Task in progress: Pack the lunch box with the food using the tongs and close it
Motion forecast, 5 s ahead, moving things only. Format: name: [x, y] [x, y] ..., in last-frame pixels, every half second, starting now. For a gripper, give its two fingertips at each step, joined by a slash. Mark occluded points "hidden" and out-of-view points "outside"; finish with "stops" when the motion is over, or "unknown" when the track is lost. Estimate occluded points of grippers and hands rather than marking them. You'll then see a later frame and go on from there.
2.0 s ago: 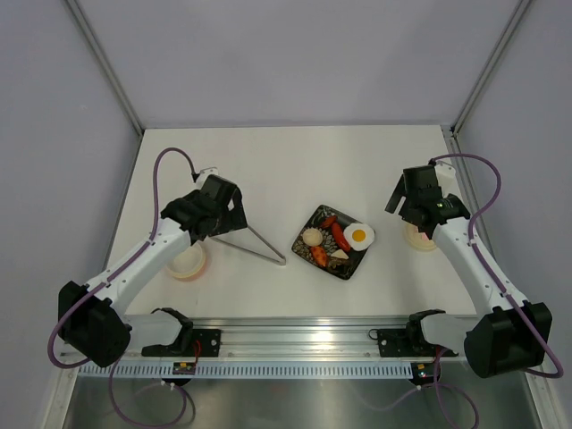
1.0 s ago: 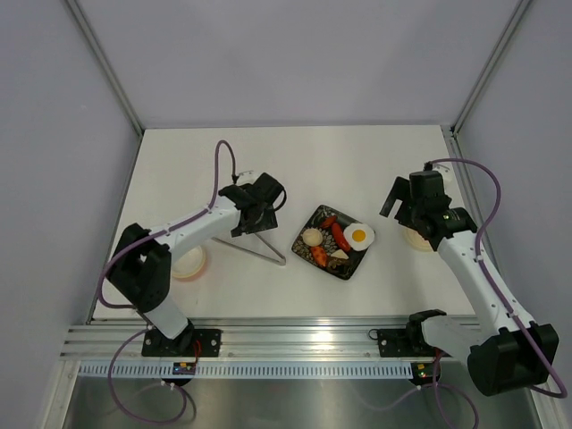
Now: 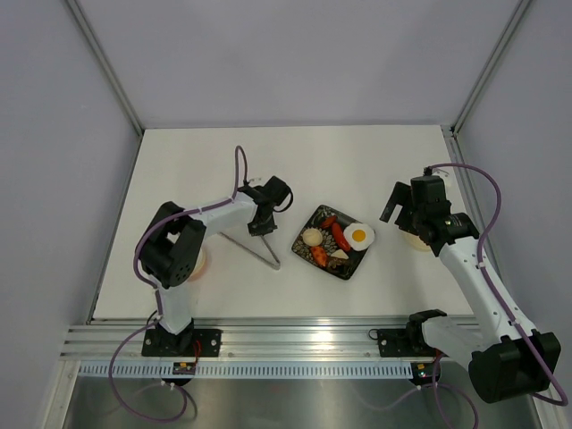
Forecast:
round pink and cream lunch box: [186, 261] [186, 261] [186, 261] [186, 261] [186, 261] [191, 256] [203, 239] [210, 228] stops
robot's left gripper: [258, 233]/[262, 233] [260, 232]/[261, 232] [262, 235]/[279, 239] [217, 216]/[247, 213] [189, 245]/[217, 232] [197, 247]/[223, 236] [216, 220]/[241, 213] [238, 206]/[268, 206] [236, 239]/[266, 240] [243, 244]/[272, 246] [248, 244]/[272, 245]

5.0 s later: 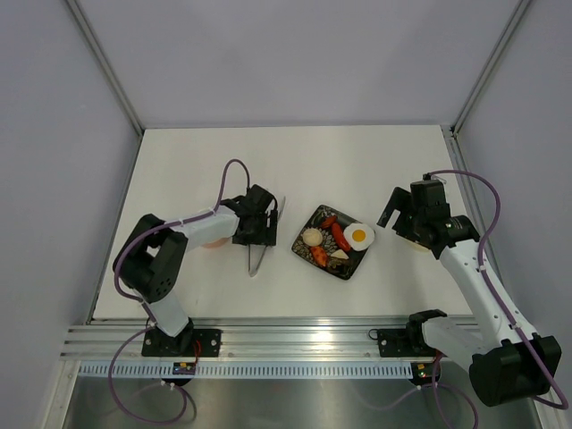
metal tongs: [262, 235] [256, 225] [254, 223] [263, 229] [269, 233] [275, 230] [294, 235] [305, 242] [309, 253] [306, 260] [310, 269]
robot's left gripper: [248, 244]/[272, 245] [252, 241]/[257, 242] [253, 230]/[259, 231] [258, 237]/[268, 239] [262, 238]/[271, 240] [268, 234]/[277, 236] [288, 239]/[297, 243] [300, 243]/[311, 246] [304, 255]/[314, 260] [297, 260]/[306, 268] [302, 262]/[310, 275]

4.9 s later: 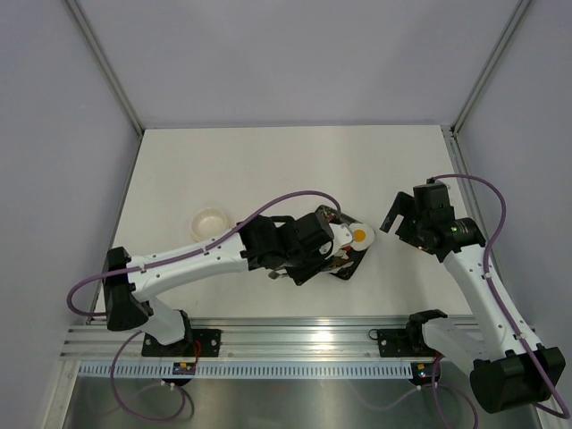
metal tongs: [309, 269] [312, 268] [314, 270] [314, 271] [314, 272] [314, 272] [314, 272] [313, 271] [301, 253] [236, 211] [203, 226]
dark brown shrimp-like food piece: [335, 263] [335, 263] hidden hidden hidden hidden hidden hidden [329, 247] [252, 191] [208, 211]
robot's left gripper: [302, 262]/[310, 275] [305, 261]/[312, 275] [308, 264]/[313, 277] [307, 262]/[313, 276] [306, 263]/[312, 277] [306, 263]/[311, 277] [305, 262]/[310, 275] [307, 263]/[310, 271] [300, 245]/[305, 252] [223, 209]/[231, 210] [195, 228]/[202, 226]

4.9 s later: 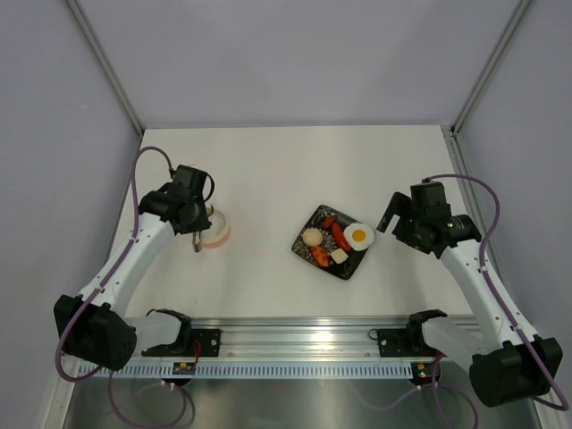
metal tongs: [203, 225] [202, 231] [203, 245] [204, 239] [218, 224] [265, 246] [288, 260] [295, 267] [300, 273] [307, 271] [307, 270]
dark brown shrimp-like food piece: [208, 211] [208, 213] [209, 227] [214, 226] hidden hidden [214, 226] stops
robot's left gripper: [195, 228]/[203, 226] [194, 231]/[202, 229] [195, 245]/[202, 243] [190, 247]/[206, 242] [208, 226]/[222, 224] [257, 249]/[270, 251] [279, 264]/[291, 266] [284, 271]/[300, 273] [288, 277]/[305, 279] [295, 276]/[312, 278] [300, 273]/[312, 275]

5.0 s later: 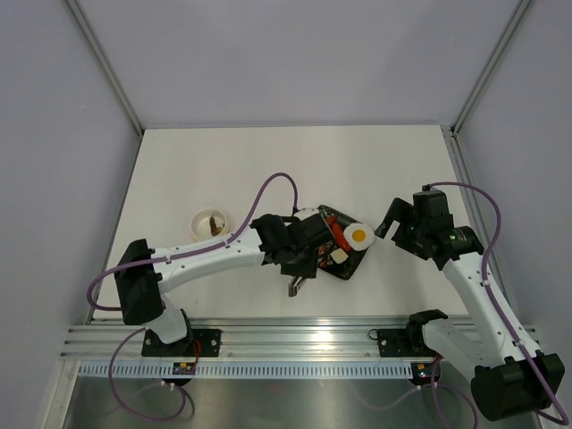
metal tongs: [307, 270] [306, 267] [306, 262] [306, 254] [251, 229] [207, 228] [200, 232] [203, 233] [203, 235] [200, 231] [192, 221]
orange chicken wing piece: [321, 253] [320, 250] [322, 245] [327, 239] [267, 210] [216, 212] [207, 219] [210, 220] [208, 223] stops
robot's left gripper: [300, 273]/[312, 275] [298, 270]/[308, 272] [302, 267]/[311, 269] [304, 258]/[313, 260] [254, 227]/[262, 227] [194, 234]/[203, 232] [194, 235]/[203, 233] [197, 239]/[206, 236] [196, 240]/[206, 237] [191, 239]/[206, 235] [183, 224]/[194, 221]

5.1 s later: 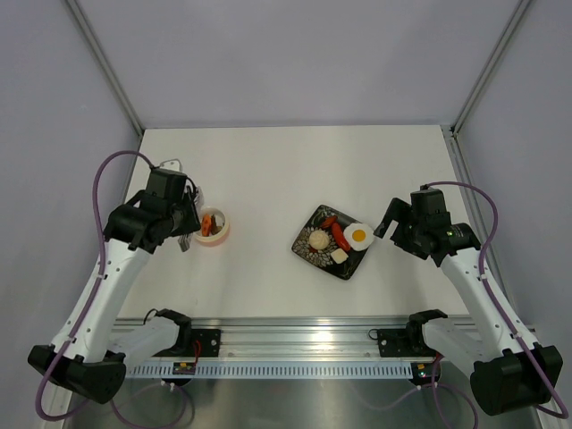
metal tongs: [190, 219] [233, 206] [257, 178] [274, 169] [282, 183] stops
round cream lid with pink tab: hidden hidden hidden hidden [423, 232] [423, 232] [423, 232] [422, 233] [421, 233] [418, 225] [391, 221]
robot's left gripper: [188, 224]/[198, 222] [231, 212]/[240, 211] [257, 187]/[266, 186] [262, 178]/[278, 177] [264, 172]/[291, 172] [239, 162]/[270, 159] [226, 204]/[256, 202] [224, 209]/[255, 206] [222, 208]/[253, 205] [219, 209]/[250, 206] [201, 201]/[234, 197]
robot's right gripper: [376, 232]/[404, 246] [376, 232]/[404, 247] [378, 236]/[406, 251] [381, 235]/[408, 252] [421, 217]/[442, 241] [429, 216]/[450, 237] [413, 225]/[439, 237] [415, 228]/[432, 235] [414, 228]/[430, 236] [418, 216]/[434, 226] [370, 213]/[389, 218]

